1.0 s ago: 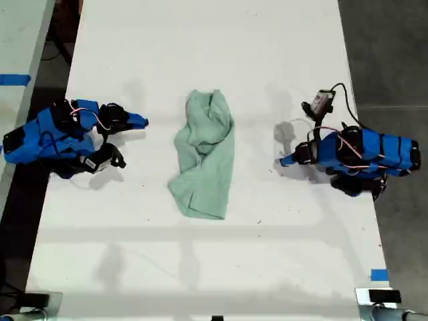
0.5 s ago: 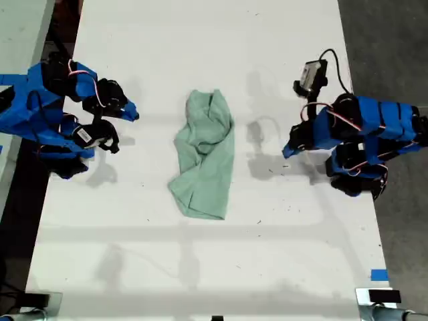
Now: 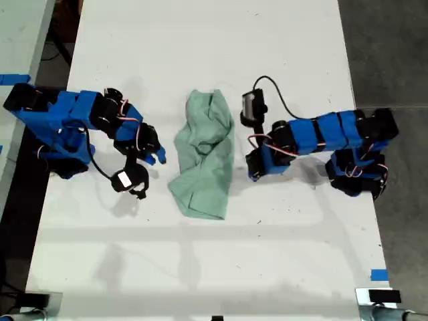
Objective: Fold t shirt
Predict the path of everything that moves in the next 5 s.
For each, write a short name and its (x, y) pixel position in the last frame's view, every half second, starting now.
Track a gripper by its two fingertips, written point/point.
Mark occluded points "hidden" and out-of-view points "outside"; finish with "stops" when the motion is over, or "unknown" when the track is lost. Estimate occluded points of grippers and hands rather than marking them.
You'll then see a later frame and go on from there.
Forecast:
green t-shirt: (205, 156) (205, 156) (204, 157) (202, 173) (203, 153) (207, 132) (207, 131) stops
robot's left gripper: (160, 162)/(164, 161) (188, 188)/(197, 189) (196, 204)/(202, 205) (189, 231)/(189, 231) (191, 139)/(191, 139) (195, 105)/(205, 106) (142, 56)/(144, 54) (124, 142)/(124, 142) (134, 185)/(135, 185) (141, 174)/(142, 175) (143, 171)/(144, 172)
robot's right gripper: (256, 174)/(255, 174) (238, 190)/(225, 193) (228, 199)/(217, 203) (224, 223)/(223, 224) (213, 150)/(212, 151) (231, 106)/(219, 107) (263, 102)/(250, 103) (298, 164)/(297, 164) (294, 189)/(288, 191) (293, 191)/(292, 196) (293, 191)/(293, 195)

